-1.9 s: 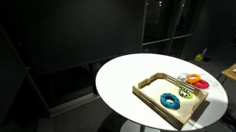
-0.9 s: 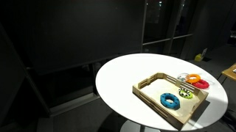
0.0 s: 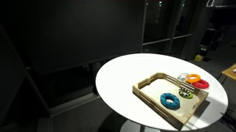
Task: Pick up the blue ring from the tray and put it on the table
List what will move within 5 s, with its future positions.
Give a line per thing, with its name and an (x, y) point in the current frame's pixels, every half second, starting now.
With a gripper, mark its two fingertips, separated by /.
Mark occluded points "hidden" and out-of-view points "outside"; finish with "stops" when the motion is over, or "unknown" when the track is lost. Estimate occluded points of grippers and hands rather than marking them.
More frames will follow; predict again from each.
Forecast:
gripper: (213, 52)/(203, 56) (205, 64)/(194, 69) (204, 70)/(194, 76) (204, 70)/(194, 76) (199, 74)/(189, 81) (188, 82)/(179, 88) (185, 87)/(175, 93) (182, 90)/(173, 96) (180, 93)/(171, 99) (178, 95)/(171, 100) (176, 97)/(172, 99)

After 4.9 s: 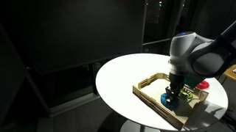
blue ring: (170, 100) (170, 99) (172, 90) (175, 80) (181, 73) (186, 71) (188, 72) (188, 74) (188, 75) (187, 75) (186, 76)
gripper: (177, 96)/(172, 100) (175, 96)/(172, 98) (176, 89)/(172, 91) (181, 78)/(177, 80) (188, 71)/(184, 73) (193, 70)/(189, 71) (196, 71)/(191, 72) (196, 72)/(191, 74) (193, 72)/(189, 74) stops

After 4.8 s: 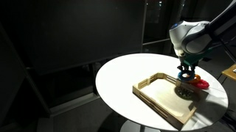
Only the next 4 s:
gripper: (193, 72)/(189, 75) (193, 74)/(189, 76) (195, 73)/(186, 78) (196, 70)/(184, 77) (196, 67)/(184, 74) (195, 66)/(183, 72) (199, 65)/(188, 70) (205, 59)/(195, 63) (211, 47)/(201, 51)

